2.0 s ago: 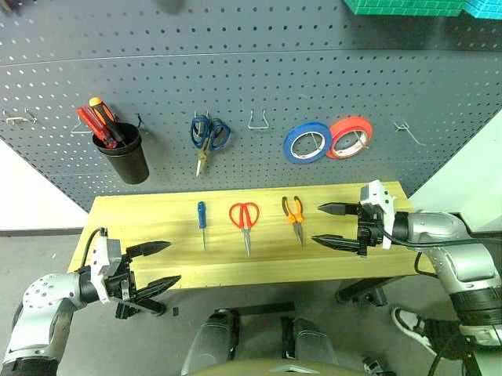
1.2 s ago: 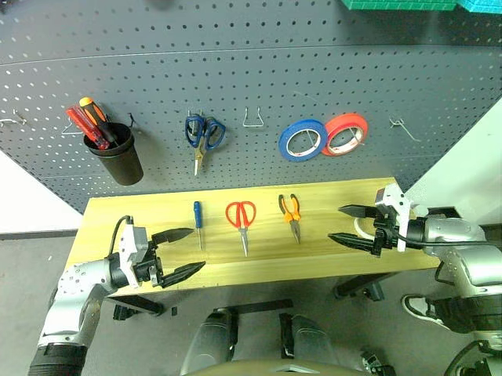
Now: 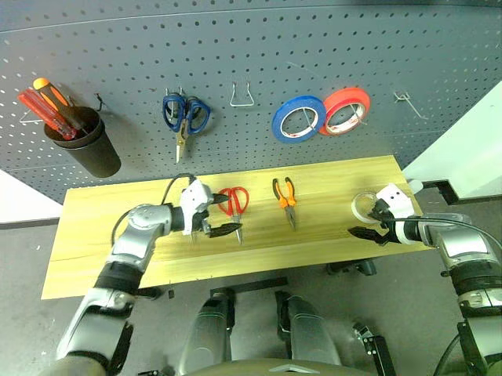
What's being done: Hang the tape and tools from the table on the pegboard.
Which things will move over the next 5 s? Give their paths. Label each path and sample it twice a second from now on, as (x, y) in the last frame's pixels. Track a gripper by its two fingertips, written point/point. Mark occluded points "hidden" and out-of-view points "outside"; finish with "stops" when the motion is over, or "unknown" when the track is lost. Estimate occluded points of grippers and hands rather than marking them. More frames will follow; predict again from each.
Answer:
white tape roll: (366, 207) (360, 203) (357, 201) (356, 201) (357, 197) (376, 173) (410, 128) (408, 118) (394, 120) (379, 123) (373, 126)
orange and black pliers: (286, 201) (280, 198) (277, 197) (277, 197) (278, 197) (280, 199) (281, 202) (280, 205) (281, 206) stops
red-handled scissors: (235, 209) (229, 209) (227, 209) (227, 209) (228, 209) (230, 210) (231, 214) (231, 216) (231, 217) stops
blue screwdriver: (190, 214) (183, 215) (180, 215) (179, 215) (180, 215) (184, 215) (186, 219) (186, 221) (187, 222) stops
left gripper: (231, 197)/(242, 225) (243, 194)/(253, 222) (248, 191)/(258, 219) (244, 187)/(256, 215) (236, 192)/(249, 219) (236, 181)/(249, 211) (239, 157)/(253, 190) (240, 140)/(258, 173) (240, 131)/(260, 162) (240, 121)/(262, 150) (222, 157)/(242, 185)
right gripper: (367, 213)/(348, 230) (360, 207)/(343, 225) (351, 199)/(336, 218) (346, 199)/(339, 215) (349, 200)/(346, 208) (366, 179)/(362, 184) (392, 136)/(388, 140) (395, 119)/(387, 125) (393, 113)/(376, 120) (390, 107)/(366, 114) (356, 157)/(336, 176)

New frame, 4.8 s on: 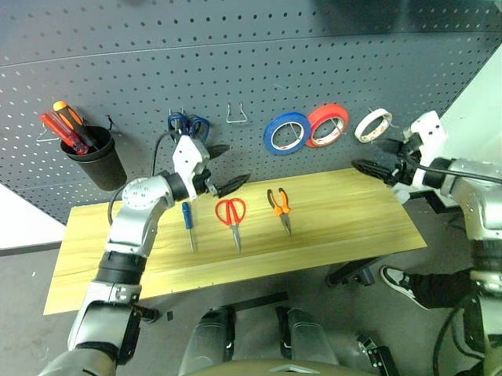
white tape roll: (373, 125) (373, 126) (374, 125) (381, 118) (388, 111) (393, 105) (395, 101) (398, 99) (392, 107) hidden (370, 130)
orange and black pliers: (281, 209) (281, 209) (282, 208) (283, 204) (284, 199) (282, 196) (280, 193) (277, 192) (273, 183) (265, 122) (241, 66)
red-handled scissors: (231, 220) (233, 220) (232, 219) (233, 215) (233, 211) (232, 207) (230, 205) (231, 204) (230, 208) (227, 216) (227, 222)
blue screwdriver: (189, 224) (190, 224) (189, 223) (188, 219) (188, 215) (186, 211) (185, 210) (184, 209) (184, 213) (183, 222) (184, 227)
left gripper: (230, 146)/(251, 174) (209, 173)/(229, 201) (178, 197)/(194, 226) (182, 200)/(196, 229) (187, 203)/(198, 233) (187, 200)/(200, 229) (185, 200)/(199, 228) (185, 196)/(200, 225) (187, 190)/(200, 220) (184, 173)/(196, 206) (166, 152)/(181, 186)
right gripper: (373, 142)/(351, 162) (332, 181)/(312, 197) (313, 186)/(293, 197) (300, 184)/(283, 196) (287, 183)/(273, 194) (281, 188)/(270, 197) (278, 189)/(272, 195) (275, 191)/(270, 195) (269, 185)/(265, 190) (259, 130)/(254, 135) (234, 75)/(229, 79)

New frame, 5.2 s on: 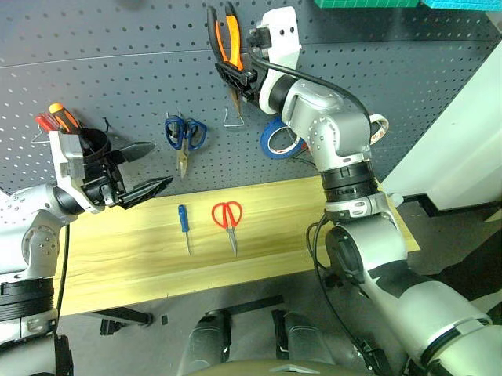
white tape roll: (370, 130) (368, 134) (367, 137) (367, 138) (367, 137) (371, 139) (378, 141) (384, 143) (386, 143) (386, 139) (385, 121)
orange and black pliers: (228, 53) (224, 61) (223, 72) (233, 97) (237, 116) (241, 116) (249, 115) (253, 115) (254, 114) (253, 112) (242, 94)
red-handled scissors: (228, 223) (229, 224) (230, 226) (229, 226) (229, 227) (232, 227) (237, 226) (239, 226) (240, 225) (240, 223) (234, 215)
blue screwdriver: (185, 227) (186, 228) (187, 229) (187, 230) (187, 230) (190, 229) (195, 227) (198, 226) (198, 226) (198, 225) (191, 218)
left gripper: (155, 145)/(173, 178) (144, 132)/(165, 163) (134, 122)/(158, 153) (140, 124)/(163, 154) (144, 129)/(165, 160) (147, 148)/(170, 175) (156, 187)/(184, 205) (182, 199)/(213, 207) (210, 207)/(239, 211) (222, 223)/(250, 230) (222, 219)/(251, 222)
right gripper: (221, 61)/(216, 65) (218, 66)/(212, 69) (217, 77)/(211, 81) (227, 99)/(221, 104) (241, 100)/(227, 107) (261, 103)/(239, 117) (278, 166)/(264, 191) (301, 189)/(296, 218) (316, 190)/(315, 221) (319, 188)/(318, 219) (322, 190)/(321, 219)

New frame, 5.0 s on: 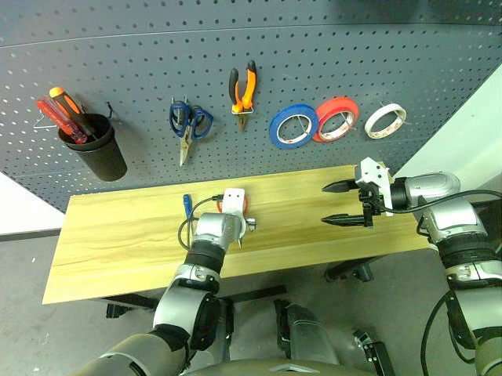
white tape roll: (385, 121) (380, 115) (380, 116) (375, 113) (376, 114) (376, 123) (381, 133) (382, 135) (383, 136) (383, 136) (387, 138)
orange and black pliers: (242, 94) (235, 92) (235, 92) (230, 90) (231, 91) (237, 100) (245, 107) (248, 109) (250, 110) stops
red-handled scissors: (234, 215) (229, 214) (228, 215) (237, 215) (229, 216) (237, 185) (213, 149) (200, 145) (200, 143) (199, 146) (204, 145)
left gripper: (222, 219)/(251, 222) (222, 226)/(235, 227) (225, 228)/(231, 229) (227, 226)/(231, 230) (216, 231)/(218, 236) (224, 204)/(227, 208) (208, 168)/(213, 171) (197, 163)/(202, 165) (191, 159)/(207, 162) (178, 156)/(213, 163) (159, 171)/(196, 179)
right gripper: (322, 190)/(321, 219) (323, 188)/(319, 218) (324, 186)/(318, 215) (322, 182)/(317, 212) (329, 178)/(325, 208) (322, 173)/(321, 207) (320, 159)/(319, 194) (318, 150)/(317, 185) (320, 152)/(318, 186) (322, 157)/(319, 191) (317, 168)/(316, 202)

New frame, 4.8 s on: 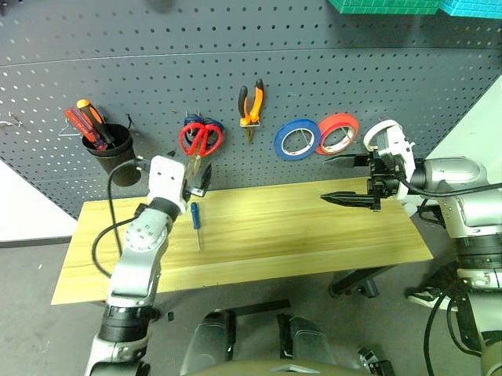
white tape roll: (383, 136) (394, 139) (402, 129) (409, 118) (416, 111) (418, 111) (416, 110) (415, 110) (409, 109) (402, 117) (402, 133)
orange and black pliers: (250, 110) (260, 110) (260, 96) (260, 83) (261, 74) (262, 74) (260, 74) (259, 74) (253, 75) (252, 85) (261, 99)
red-handled scissors: (199, 146) (210, 145) (206, 135) (202, 126) (199, 120) (197, 120) (196, 120) (196, 120) (194, 121) (195, 128) (206, 137)
blue screwdriver: (196, 224) (202, 222) (200, 216) (198, 209) (197, 204) (197, 204) (197, 204) (195, 206) (186, 218) (176, 208) (162, 168)
left gripper: (174, 151)/(211, 163) (136, 201)/(174, 204) (150, 195)/(183, 196) (164, 189)/(191, 189) (172, 188)/(198, 189) (176, 188)/(199, 190) (185, 196)/(199, 197) (189, 202)/(198, 202) (183, 214)/(190, 216) (175, 205)/(182, 208) (161, 168)/(169, 170)
right gripper: (323, 162)/(320, 197) (307, 177)/(309, 211) (299, 177)/(301, 209) (291, 177)/(293, 208) (281, 173)/(282, 204) (280, 164)/(282, 195) (277, 165)/(278, 195) (278, 166)/(278, 196) (283, 157)/(285, 190) (290, 142)/(292, 177) (293, 127)/(295, 164)

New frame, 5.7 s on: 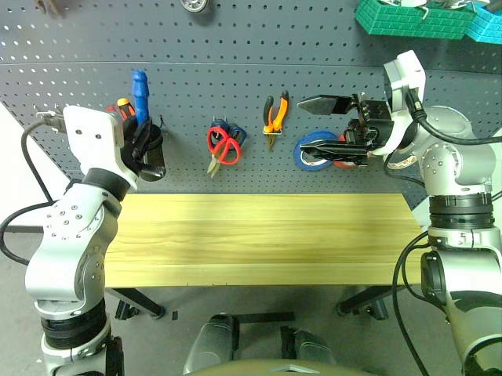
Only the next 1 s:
blue screwdriver: (143, 112) (126, 77) (130, 88)
left gripper: (142, 117)/(151, 118) (125, 78)/(134, 79) (128, 86)/(136, 88)

